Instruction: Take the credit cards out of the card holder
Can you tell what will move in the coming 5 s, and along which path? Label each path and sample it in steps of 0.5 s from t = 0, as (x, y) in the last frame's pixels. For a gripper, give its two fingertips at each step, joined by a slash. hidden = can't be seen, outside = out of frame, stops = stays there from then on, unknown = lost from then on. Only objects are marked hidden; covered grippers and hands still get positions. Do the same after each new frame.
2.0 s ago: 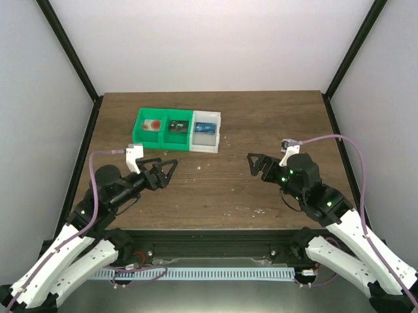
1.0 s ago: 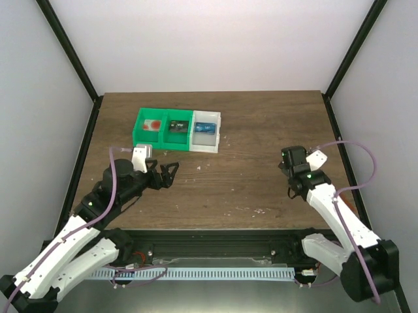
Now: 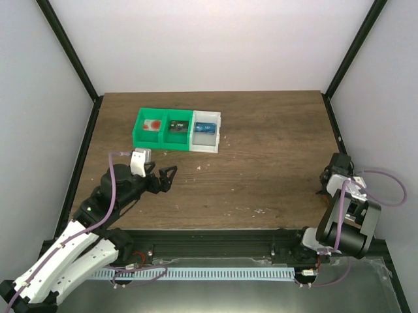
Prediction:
brown leather card holder: (340, 203) hidden hidden (246, 171) (220, 179) (219, 187) (215, 186) (209, 185) (214, 185) stops
robot's left gripper: (155, 163)/(176, 168) (154, 162)/(175, 167) (154, 162)/(174, 166) (154, 162)/(175, 166) (159, 164)/(178, 168) (180, 170)/(191, 170) (191, 178)/(199, 178) (188, 173)/(195, 171) (201, 186)/(206, 186) (204, 202)/(209, 201) (196, 194)/(201, 193)
robot's right gripper: (332, 182)/(341, 203) (322, 167)/(333, 185) (279, 154)/(293, 165) (232, 168)/(246, 171) (208, 188)/(217, 185) (222, 191)/(231, 190) (223, 188)/(229, 187) (216, 172)/(223, 171) (220, 185)/(227, 186) (219, 187)/(227, 189) (216, 184)/(224, 188)

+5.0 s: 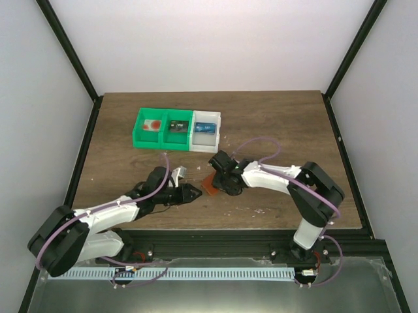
brown leather card holder: (213, 184) (212, 183) (227, 192) (228, 192) (228, 192) (228, 192) (227, 193) (214, 193) (207, 192) (204, 194) (207, 196)
robot's right gripper: (216, 184)/(224, 188) (218, 184)/(225, 187) (233, 189)/(240, 191) (233, 190)/(240, 194) (232, 189)/(240, 193) (232, 188)/(239, 192) (235, 190)/(235, 190) (213, 188)/(213, 188) (205, 185)/(205, 185) (203, 181)/(203, 181) (230, 192)/(230, 192)

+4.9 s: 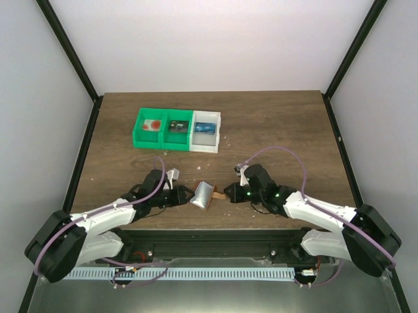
brown leather card holder: (204, 195) (215, 198) (217, 199) (220, 199) (221, 200) (219, 198) (215, 198) (211, 200) stops
black credit card: hidden hidden hidden hidden hidden (212, 196) (208, 197) (205, 200) stops
robot's left gripper: (187, 196)/(194, 194) (193, 198)/(199, 197) (196, 199)/(201, 197) (201, 201)/(204, 199) (206, 201)/(208, 199) (206, 197)/(206, 197) (200, 198)/(200, 198) (197, 202)/(197, 202) stops
robot's right gripper: (225, 190)/(225, 190) (240, 197)/(240, 197) (242, 199)/(242, 199) (241, 198)/(241, 198) (240, 197)/(240, 197) (238, 195)/(243, 197) (221, 184)/(232, 187) (202, 192)/(209, 194) (212, 196)/(219, 198) (214, 189)/(220, 189) (197, 195)/(202, 196)

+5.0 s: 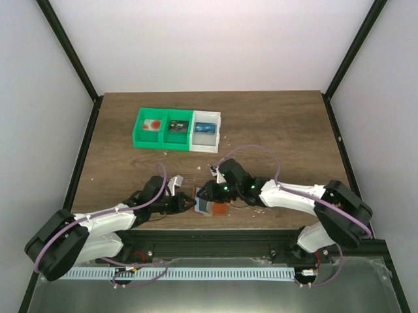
robot's right gripper: (197, 195)/(201, 196) (211, 207)/(216, 208) (212, 207)/(215, 207) (213, 206)/(216, 206) (210, 204)/(213, 204) (209, 205)/(212, 205) (208, 203)/(210, 204) (211, 204)/(212, 204) stops

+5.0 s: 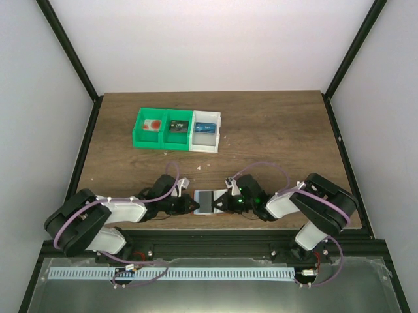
black credit card: (206, 202) (208, 202) (208, 202) (211, 202) (217, 199) (219, 191) (217, 181) (213, 188) (208, 187) (206, 186) (205, 187)
robot's left gripper: (198, 206)/(199, 206) (199, 206)/(199, 205) (199, 205)/(200, 205) (200, 205)/(200, 205) (198, 203)/(201, 202) (195, 180)/(203, 180) (193, 173)/(199, 179) (196, 177)/(201, 189) (198, 184)/(201, 197) (199, 189)/(200, 197) (199, 191)/(199, 191)
robot's right gripper: (212, 204)/(212, 204) (214, 205)/(214, 205) (214, 205)/(214, 205) (217, 204)/(217, 204) (223, 201)/(223, 201) (224, 195)/(224, 195) (223, 184)/(223, 184) (220, 192)/(220, 192) (214, 187)/(214, 187) (211, 186)/(211, 186) (210, 187)/(210, 187)

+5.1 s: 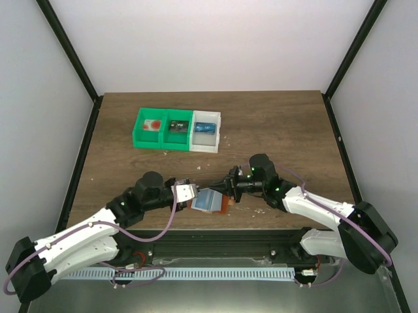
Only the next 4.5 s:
black credit card: (204, 187) (195, 163) (176, 133) (177, 125) stops
robot's left gripper: (199, 190)/(199, 190) (193, 170)/(193, 170) (169, 129)/(169, 129) (171, 123)/(171, 123) (175, 123)/(175, 123) (176, 122)/(176, 122) (173, 119)/(173, 119) (168, 118)/(173, 117) (171, 122)/(180, 119) (180, 167)/(187, 166)
robot's right gripper: (209, 185)/(209, 185) (211, 176)/(215, 191) (213, 179)/(221, 190) (212, 183)/(222, 194) (213, 182)/(223, 194) (214, 182)/(223, 194) (213, 183)/(223, 194) (213, 184)/(223, 195) (213, 190)/(221, 198) (203, 189)/(209, 192)

